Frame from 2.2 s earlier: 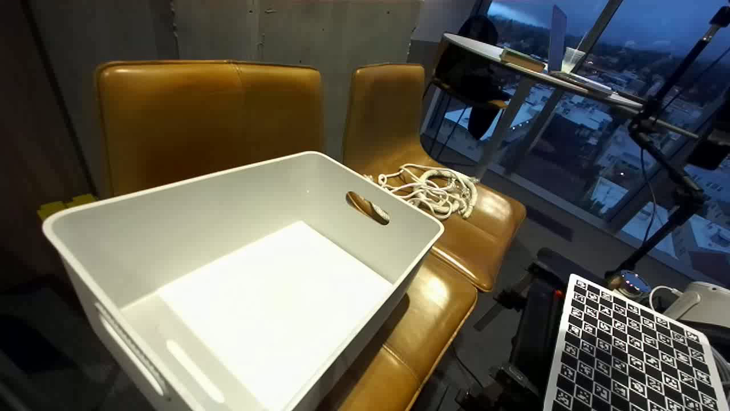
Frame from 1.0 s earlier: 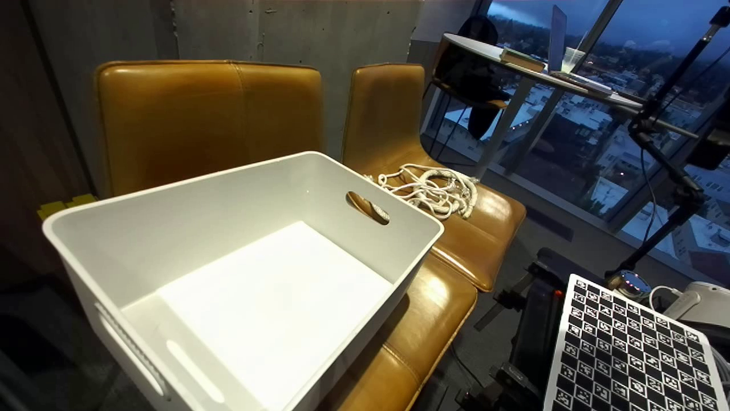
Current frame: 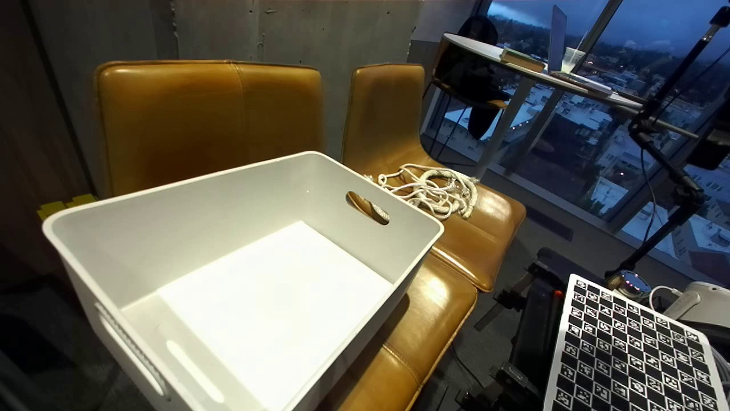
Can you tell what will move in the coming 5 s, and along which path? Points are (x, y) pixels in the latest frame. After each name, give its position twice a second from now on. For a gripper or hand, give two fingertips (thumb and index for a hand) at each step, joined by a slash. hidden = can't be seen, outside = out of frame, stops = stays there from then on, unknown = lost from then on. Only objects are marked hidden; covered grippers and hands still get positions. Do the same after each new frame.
braided white rope: (411, 194) (411, 194) (411, 194) (411, 194) (411, 194) (411, 194) (411, 194) (411, 194) (409, 195) (399, 172) (389, 116)
gripper: (715, 139)/(700, 163) (678, 129)/(658, 155) (560, 125)/(525, 132) (505, 150)/(465, 145) (462, 171)/(424, 163) (431, 201)/(394, 193) (421, 221)/(385, 216) (416, 224)/(394, 221) (414, 223)/(413, 223) (412, 171)/(412, 171) (414, 54)/(414, 54)

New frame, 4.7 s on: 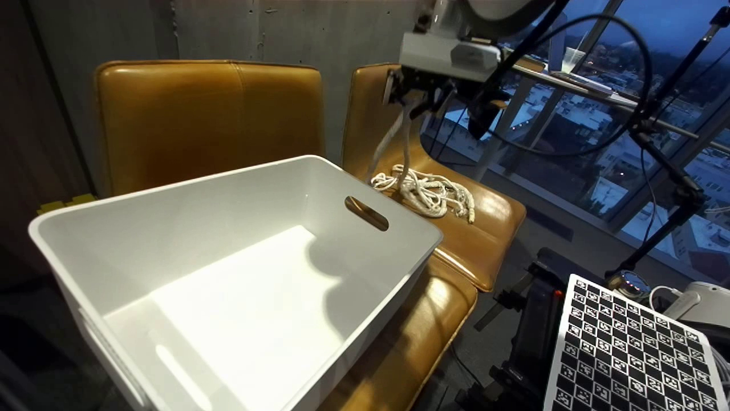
braided white rope: (391, 154) (386, 85) (375, 43) (321, 88) (287, 131) (310, 214) (326, 292) (328, 291) (331, 290) stops
gripper: (410, 122)/(410, 122) outside outside outside (323, 27)/(323, 27) (362, 132)/(335, 136) (387, 188)/(338, 196) (378, 190)/(327, 189) (371, 198)/(320, 198) (386, 183)/(335, 188) (412, 169)/(364, 179)

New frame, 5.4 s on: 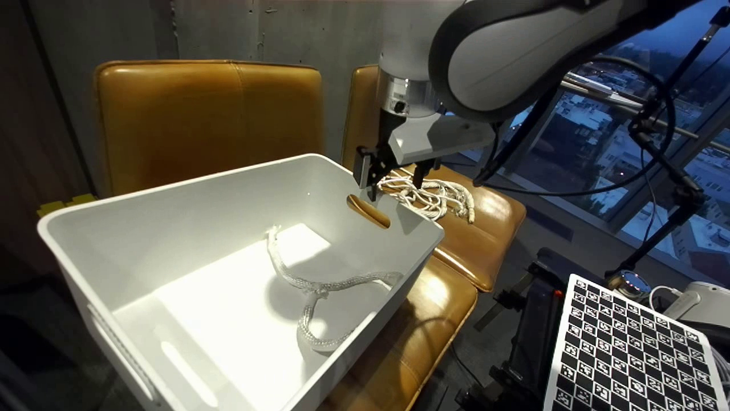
white plastic bin: (242, 290) (267, 276) (292, 262) (316, 252) (331, 255) stops
braided white rope: (333, 288) (344, 271) (355, 255) (368, 243) (382, 244) stops
human hand: outside outside outside outside outside outside (724, 208)/(714, 217) (716, 213)/(699, 224) (708, 218)/(687, 230) (704, 223)/(682, 234) (703, 228)/(681, 238)
gripper: (415, 185)/(373, 197) (395, 206)/(375, 212) (392, 204)/(386, 206) (418, 178)/(413, 180) (428, 172)/(413, 179) (456, 132)/(421, 141) (501, 133)/(470, 139) (507, 163)/(480, 170) (491, 175)/(466, 183) (483, 179)/(459, 188) (475, 179)/(452, 190)

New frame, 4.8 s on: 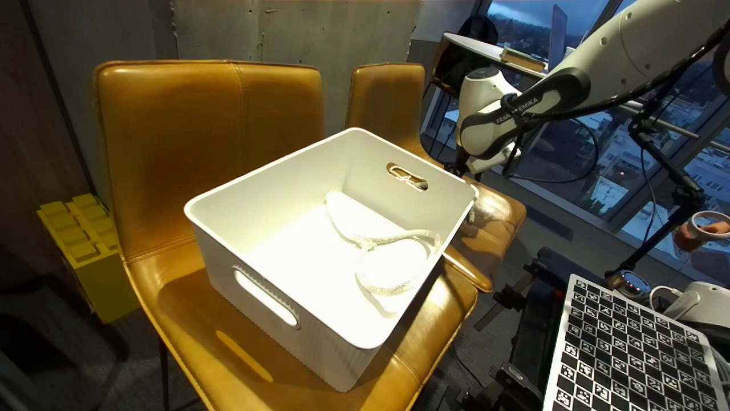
thick cream rope: (443, 200) (444, 200) (438, 183) (427, 159) (417, 134) (390, 94) (338, 69) (315, 89) (334, 134) (327, 191) (321, 247)
gripper: (477, 179)/(453, 189) (473, 183)/(454, 192) (473, 185)/(467, 188) (450, 166)/(448, 167) (422, 103)/(419, 104) (411, 9)/(408, 10) outside outside outside outside outside

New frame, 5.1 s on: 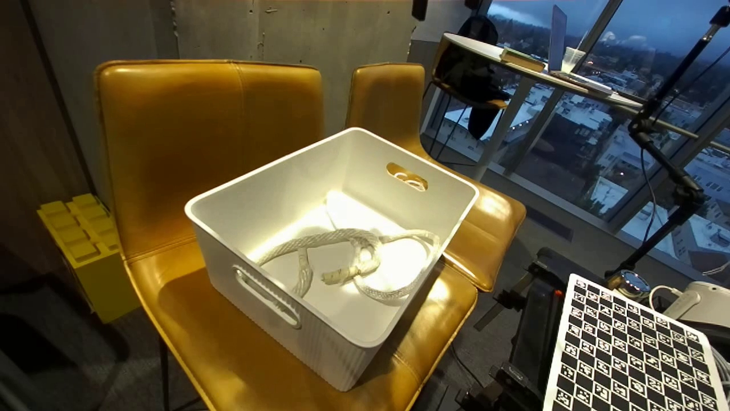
human hand: outside (729, 219)/(722, 227) (725, 222)/(714, 232) (716, 229)/(698, 240) (714, 234)/(693, 245) (722, 223)/(707, 235) (727, 218)/(716, 231) (715, 220)/(703, 235) (720, 233)/(708, 244) (721, 231)/(709, 243) (720, 226)/(708, 240)
gripper: (469, 7)/(422, 18) (478, 99)/(444, 106) (482, 150)/(451, 155) (460, 175)/(429, 179) (440, 187)/(409, 191) (436, 185)/(405, 189) (446, 177)/(414, 180) (458, 176)/(426, 177) (454, 192)/(421, 192) (468, 214)/(436, 216) (466, 206)/(435, 207)

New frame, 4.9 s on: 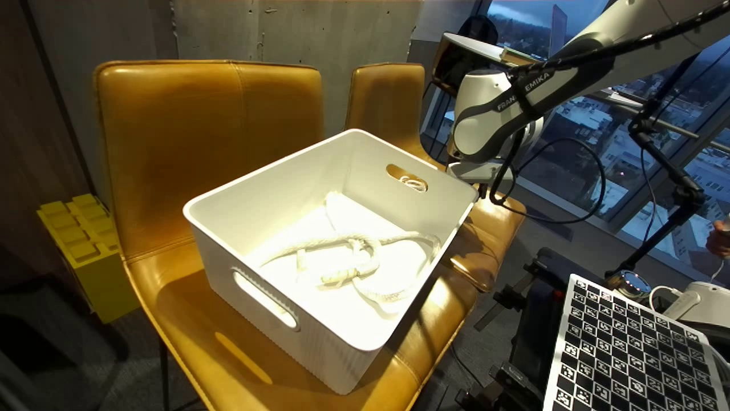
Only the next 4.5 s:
thin white cord: (415, 194) (415, 194) (415, 194) (419, 195) (428, 193) (433, 177) (428, 147) (415, 120) (403, 101) (399, 94)
human hand: (721, 226)/(709, 240) (713, 229)/(700, 242) (714, 231)/(701, 243) (716, 222)/(705, 235) (723, 203)/(716, 215) (729, 194)/(723, 203) outside outside outside outside
gripper: (468, 208)/(437, 209) (459, 199)/(428, 200) (465, 210)/(434, 211) (462, 211)/(443, 211) (467, 190)/(466, 190) (472, 147)/(471, 147) (471, 50)/(470, 49) outside outside outside

